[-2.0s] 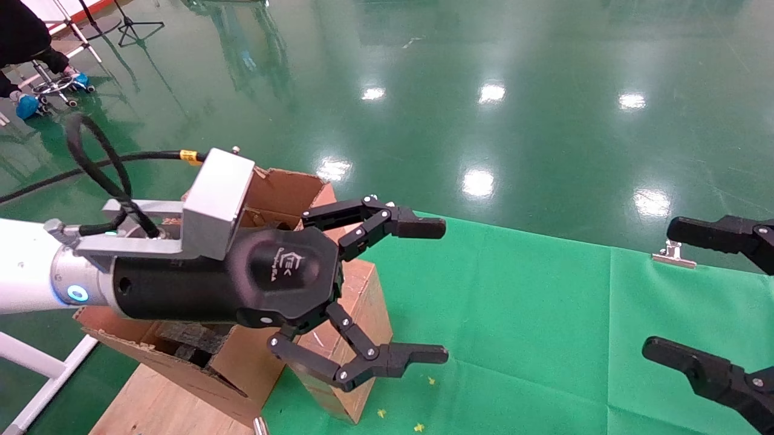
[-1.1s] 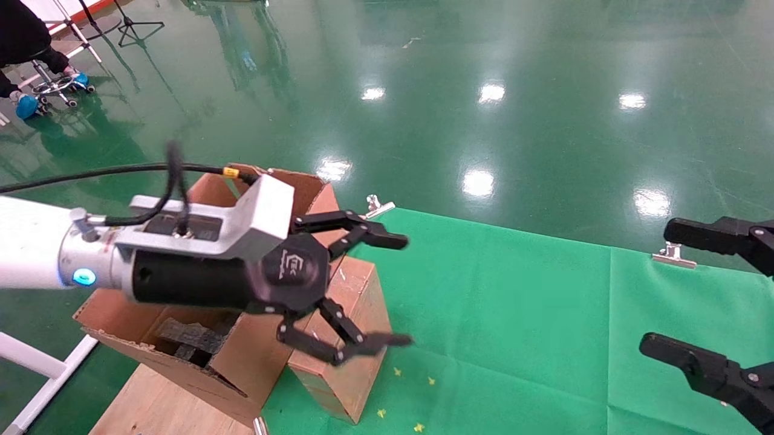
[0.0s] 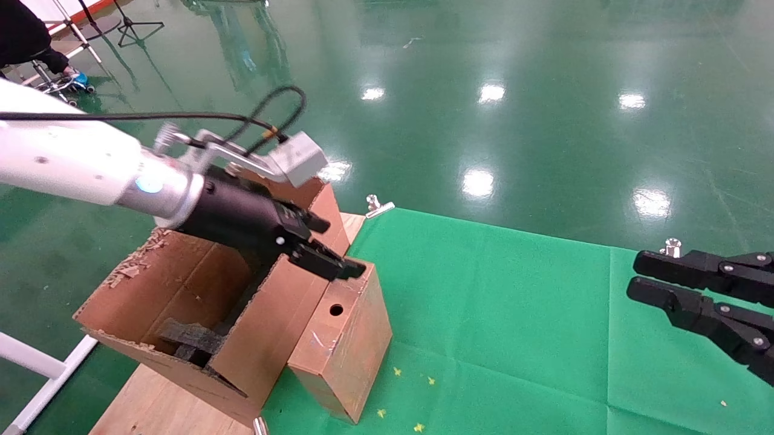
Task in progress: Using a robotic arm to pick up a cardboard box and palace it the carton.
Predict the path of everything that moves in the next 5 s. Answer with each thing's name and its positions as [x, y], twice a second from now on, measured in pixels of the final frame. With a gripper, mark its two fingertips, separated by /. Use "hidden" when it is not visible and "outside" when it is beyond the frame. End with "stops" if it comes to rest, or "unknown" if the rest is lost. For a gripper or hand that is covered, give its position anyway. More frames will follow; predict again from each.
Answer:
small brown cardboard box: [342, 340] [342, 340] [342, 340] [340, 340] [337, 340] [331, 303] [233, 212] [176, 221] [173, 262] [183, 277] [188, 284]
robot's left gripper: [364, 280]/[340, 242] [368, 317]/[343, 279] [365, 326]/[340, 288] [365, 325]/[341, 288] [365, 320]/[347, 292] [344, 239]/[335, 225] [235, 124]/[225, 113] [170, 198]/[160, 190] [175, 222]/[165, 215] [186, 252]/[177, 246] [191, 269]/[182, 264]
robot's right gripper: [758, 321]/[764, 295] [759, 311]/[760, 304] [759, 310]/[760, 304] [759, 317]/[763, 298] [764, 343]/outside outside outside stops

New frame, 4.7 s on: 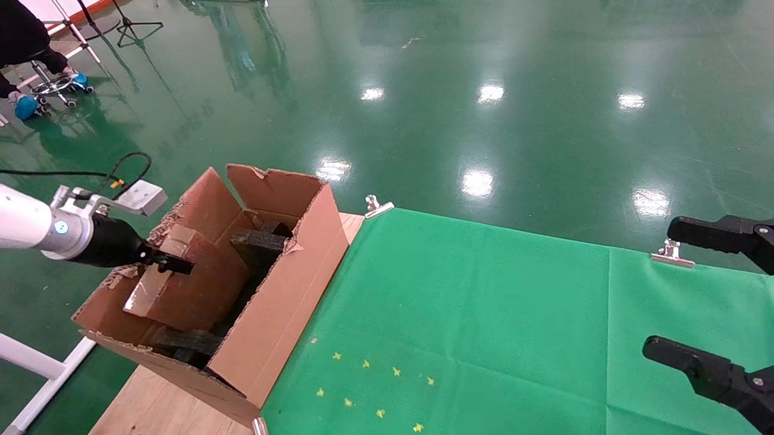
small brown cardboard box: [186, 282] [189, 285] [215, 305] [231, 318] stops
robot's left gripper: [189, 262]/[179, 257] [191, 270]/[182, 265] [194, 270]/[179, 262] [222, 218]/[199, 202] [250, 208]/[227, 181] [302, 208]/[282, 175] [359, 223]/[343, 179] [408, 263]/[398, 198] [440, 342]/[440, 238] [442, 356]/[444, 244] [441, 348]/[442, 241]

